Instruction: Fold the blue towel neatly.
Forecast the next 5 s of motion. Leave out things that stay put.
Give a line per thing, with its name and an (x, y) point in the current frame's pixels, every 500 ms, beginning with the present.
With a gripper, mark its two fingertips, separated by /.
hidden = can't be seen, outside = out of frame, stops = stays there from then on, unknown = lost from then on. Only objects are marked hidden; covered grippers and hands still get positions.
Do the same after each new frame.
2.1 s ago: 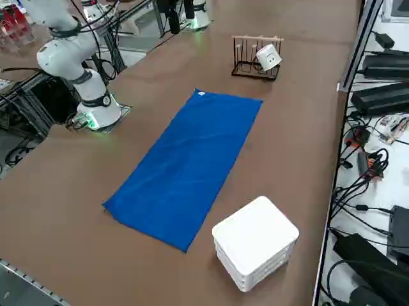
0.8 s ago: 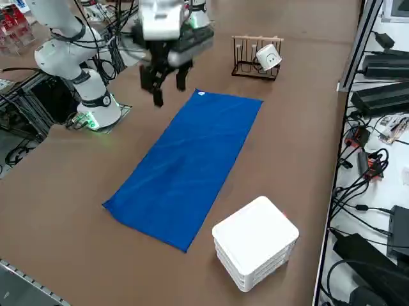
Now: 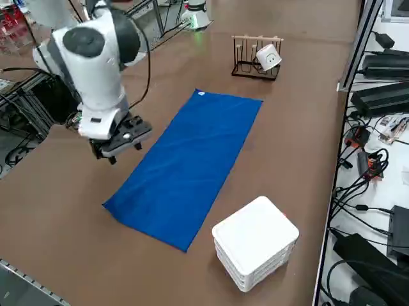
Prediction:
gripper: (114, 160)/(140, 146) (98, 184)/(120, 171) (103, 202)/(121, 190) (102, 207)/(120, 195) (98, 211)/(116, 199) (96, 213)/(113, 201) (98, 213)/(115, 201) (97, 214)/(112, 203) (98, 213)/(110, 204) (103, 210)/(106, 208) (104, 205)/(104, 205)

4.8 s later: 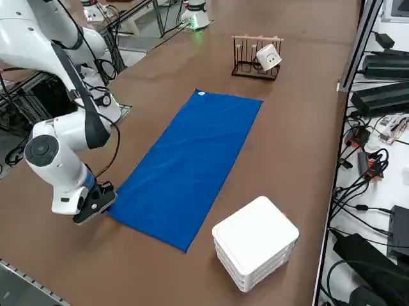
blue towel: (186, 168) (190, 164) (193, 160) (197, 156) (200, 149) (203, 142) (206, 136) (207, 133) (208, 130) (209, 127) (209, 125)
gripper: (104, 208)/(105, 208) (106, 199)/(107, 199) (125, 173)/(126, 173) (145, 141)/(146, 140) (166, 120)/(166, 120) (175, 109)/(176, 108) (184, 101)/(185, 101) (189, 94)/(189, 94) (191, 88)/(191, 87) (190, 83)/(190, 83) (192, 80)/(193, 80)

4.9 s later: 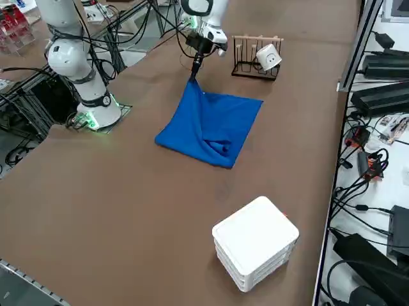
gripper: (192, 81)/(192, 81) (195, 81)/(195, 80) (197, 83)/(197, 83) (197, 82)/(197, 82) (199, 82)/(199, 82) (201, 82)/(201, 82) (199, 82)/(199, 82) (198, 82)/(198, 82) (197, 83)/(197, 83) stops

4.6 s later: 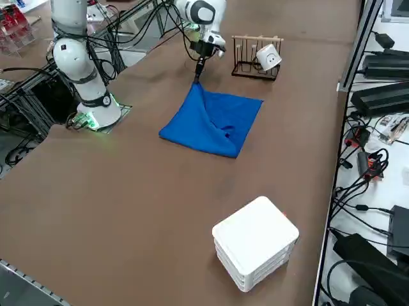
gripper: (196, 83)/(196, 83) (195, 84)/(197, 82) (199, 77)/(202, 74) (207, 70)/(212, 67) (210, 76)/(218, 74) (210, 96)/(219, 93) (212, 115)/(219, 110) (215, 122)/(219, 116) (215, 124)/(219, 117) (213, 128)/(218, 122) (211, 128)/(215, 121)

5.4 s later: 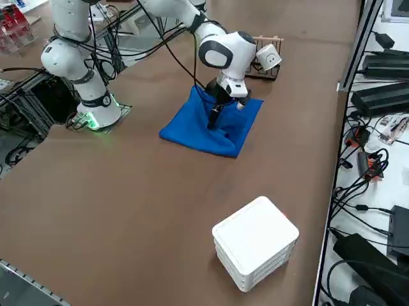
gripper: (209, 128)/(214, 121) (209, 127)/(213, 121) (211, 126)/(214, 121) (212, 124)/(215, 120) (211, 125)/(213, 121) (213, 124)/(215, 121) (215, 121)/(215, 121) (219, 118)/(219, 118) (229, 108)/(229, 107) (233, 99)/(233, 99) (241, 98)/(241, 98)

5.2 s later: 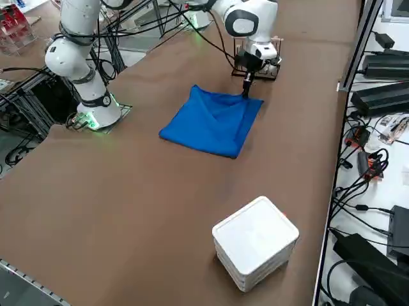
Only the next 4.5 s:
gripper: (245, 97)/(245, 97) (247, 93)/(247, 93) (249, 93)/(249, 93) (254, 93)/(254, 93) (256, 94)/(256, 94) (258, 95)/(258, 94) (260, 95)/(260, 95) (259, 95)/(261, 88) (259, 91)/(261, 83) (255, 79)/(259, 71)

